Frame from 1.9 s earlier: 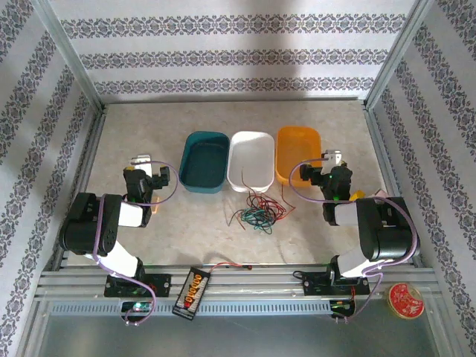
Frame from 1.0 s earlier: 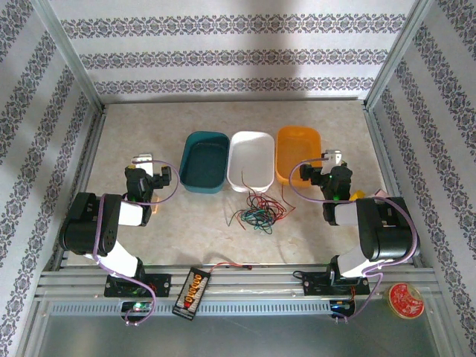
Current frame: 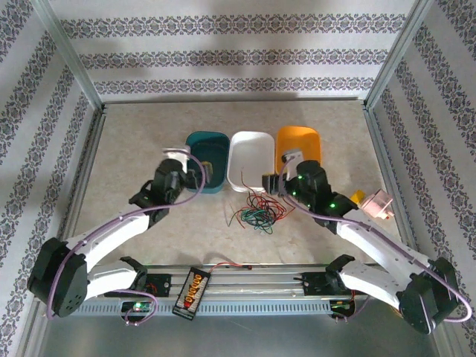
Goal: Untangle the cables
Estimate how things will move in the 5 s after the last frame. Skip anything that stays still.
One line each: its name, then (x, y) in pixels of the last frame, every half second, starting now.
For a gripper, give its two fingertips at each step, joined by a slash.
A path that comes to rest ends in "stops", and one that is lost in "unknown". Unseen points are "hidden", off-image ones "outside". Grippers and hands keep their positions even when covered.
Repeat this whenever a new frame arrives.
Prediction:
red cable: (263, 199) (263, 199) (264, 196) (285, 181) (305, 166) (327, 135) (317, 148) (306, 161) (300, 167) (295, 172) (293, 172)
red cable: (272, 209) (272, 209) (272, 209) (270, 207) (268, 205) (263, 202) (261, 200) (258, 198) stops
red cable: (261, 210) (261, 210) (263, 210) (262, 209) (261, 208) (257, 205) (254, 202) (251, 198) stops
green cables: (258, 219) (258, 219) (260, 219) (259, 218) (258, 217) (253, 212) (250, 207) (248, 202) stops
black cables: (255, 213) (255, 213) (257, 213) (256, 213) (256, 213) (252, 210) (249, 207) (247, 204) stops
robot's left gripper: (177, 162)/(204, 163) (212, 194)/(235, 202) (236, 202)/(255, 214) (252, 216)/(253, 217) (245, 217)/(245, 217) (237, 213)/(238, 214) (232, 212)/(233, 212) (230, 201)/(231, 201) stops
robot's right gripper: (266, 174)/(283, 170) (256, 199)/(262, 198) (258, 193)/(258, 193) (276, 170)/(276, 170) (329, 146)/(329, 146) (359, 106)/(359, 106) (360, 71)/(360, 71) (340, 91)/(340, 91) (308, 147)/(308, 147) (299, 163)/(299, 163) (298, 154)/(307, 160)

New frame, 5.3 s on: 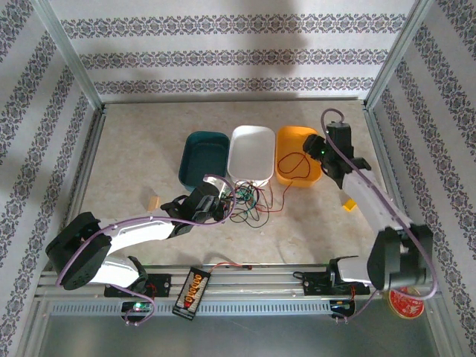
red cable: (257, 198) (257, 198) (257, 199) (257, 199) (259, 199) (259, 200) (263, 200) (283, 198) (324, 188) (347, 172) (310, 155)
robot's right gripper: (309, 143)/(320, 149) (280, 197)/(291, 201) (277, 206)/(289, 209) (281, 209)/(281, 209) (279, 208)/(290, 209) (276, 212)/(286, 213) (287, 213)/(287, 213) (332, 193)/(332, 193) (371, 170)/(371, 170) (383, 131)/(383, 131) (358, 105)/(358, 105)

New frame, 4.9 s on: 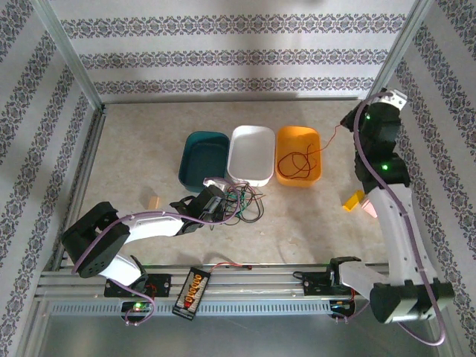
red cable: (313, 153) (299, 164) (296, 164) (295, 165) (288, 163) stops
robot's right gripper: (364, 105)/(364, 105) (323, 140)/(323, 140) (306, 157)/(306, 157) (294, 157)/(302, 161) (305, 142)/(319, 148) (278, 153)/(291, 155) (282, 156)/(294, 158) (280, 155)/(293, 156) (257, 149)/(269, 143) (263, 151)/(273, 142) (263, 153)/(269, 145)

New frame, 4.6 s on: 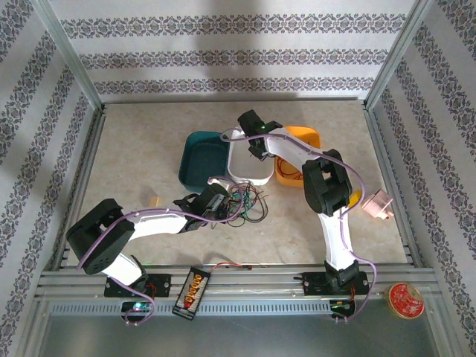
red cable: (288, 163) (288, 163) (288, 163) (288, 163) (290, 162) (297, 161) (298, 162) (297, 163) (296, 164) (296, 163) hidden
robot's right gripper: (264, 152)/(274, 142) (262, 151)/(268, 143) (262, 153)/(268, 146) (266, 149)/(266, 149) (275, 136)/(275, 136) (313, 147)/(313, 147) (313, 154)/(313, 154) (307, 157)/(307, 157) (301, 163)/(301, 163) (296, 145)/(306, 147) (286, 160)/(297, 161)

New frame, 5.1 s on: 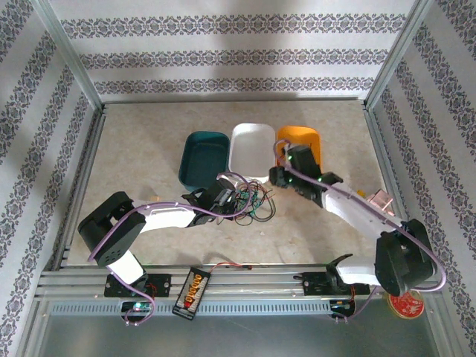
red cable: (254, 196) (254, 196) (254, 196) (269, 193) (288, 192) (301, 173) (312, 140) (322, 107) (329, 94) (318, 108) (286, 144)
robot's left gripper: (233, 204)/(234, 204) (233, 203)/(234, 204) (233, 203)/(234, 204) (226, 202)/(227, 203) (221, 203)/(222, 203) (219, 204)/(223, 204) (220, 205)/(225, 207) stops
robot's right gripper: (274, 173)/(285, 173) (269, 195)/(279, 195) (273, 195)/(273, 195) (315, 194)/(315, 194) (356, 205)/(356, 205) (373, 174)/(373, 174) (375, 121)/(375, 121) (378, 53)/(378, 53) (366, 35)/(366, 35) (380, 23)/(380, 23) (330, 110)/(330, 110)

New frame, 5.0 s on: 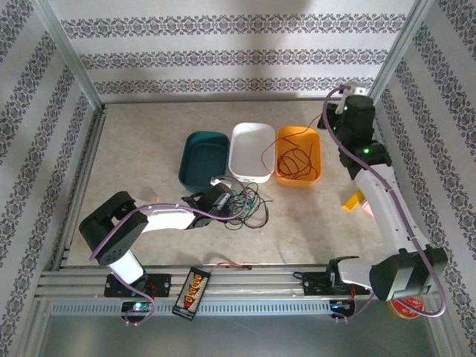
red cable: (286, 144) (300, 148) (302, 149) (299, 149) (297, 151) (295, 153) stops
robot's right gripper: (332, 105)/(332, 105) (347, 137)/(347, 137) (368, 144)/(368, 144) (343, 128)/(343, 128) (322, 112)/(322, 112) (317, 123)/(317, 123) (313, 157)/(313, 157) (317, 164)/(317, 164) (300, 155)/(316, 161) (303, 143)/(323, 149) (260, 188)/(273, 187)

